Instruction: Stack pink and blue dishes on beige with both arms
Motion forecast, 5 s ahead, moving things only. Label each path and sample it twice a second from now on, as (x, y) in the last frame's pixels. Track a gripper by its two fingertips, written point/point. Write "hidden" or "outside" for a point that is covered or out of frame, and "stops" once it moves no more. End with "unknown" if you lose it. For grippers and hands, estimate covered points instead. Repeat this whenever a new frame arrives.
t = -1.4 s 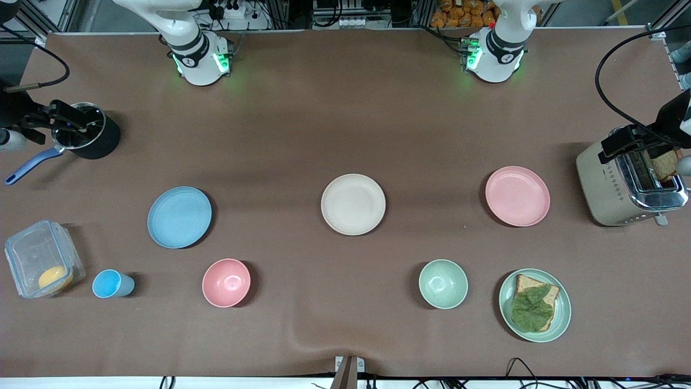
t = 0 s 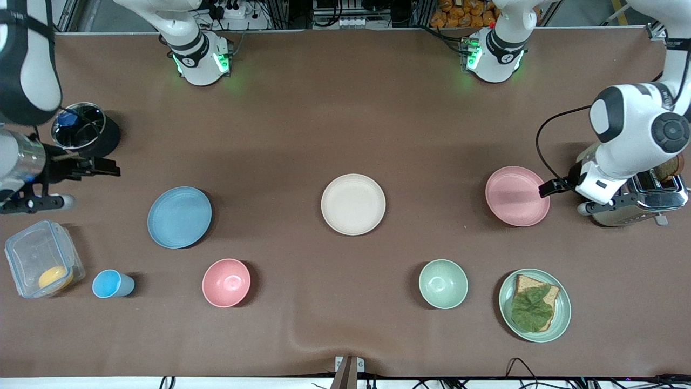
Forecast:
pink plate: (517, 196) (517, 196) (517, 196) (519, 202) (506, 212) (460, 210) (414, 202) (374, 196) (363, 198) (355, 202) (354, 203)
blue plate: (179, 217) (179, 217) (179, 217) (179, 217) (178, 217) (177, 217) (178, 215) (182, 213) (199, 211) (229, 210) (252, 209)
robot's left gripper: (542, 195)/(571, 189) (537, 197)/(562, 188) (534, 200)/(555, 193) (542, 199)/(546, 198) (544, 203)/(545, 202) (485, 199)/(487, 199) (435, 191)/(436, 190) (399, 186)/(401, 185) (390, 188)/(391, 188) (383, 193)/(384, 193) (376, 200)/(387, 196)
robot's right gripper: (82, 177)/(118, 173) (99, 200)/(131, 198) (120, 213)/(147, 212) (132, 211)/(158, 210) (136, 215)/(158, 214) (147, 216)/(149, 216) (144, 217)/(145, 217) (149, 214)/(150, 214) (165, 210)/(167, 210) (198, 209)/(199, 209) (220, 207)/(221, 207)

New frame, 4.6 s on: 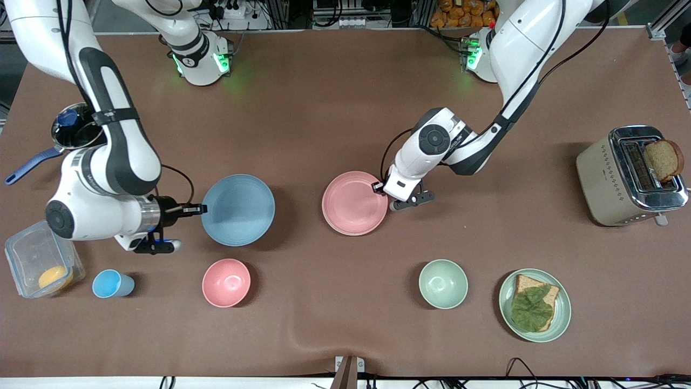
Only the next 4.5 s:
blue plate: (238, 210) (255, 209) (293, 209) (332, 209) (343, 207) (353, 204) stops
robot's left gripper: (382, 193)/(384, 193) (375, 204)/(390, 198) (449, 227)/(477, 214) (523, 220)/(554, 203) (573, 192)/(611, 173) (597, 172)/(641, 158) (601, 166)/(645, 153) (595, 165)/(640, 154) (594, 164)/(638, 154) (596, 157)/(642, 150)
robot's right gripper: (205, 208)/(206, 208) (222, 207)/(223, 207) (256, 206)/(257, 206) (301, 205)/(302, 205) (318, 202)/(320, 202) (319, 196)/(325, 197) (281, 205)/(308, 206) (185, 222)/(215, 219) (91, 188)/(127, 180) (70, 146)/(113, 140)

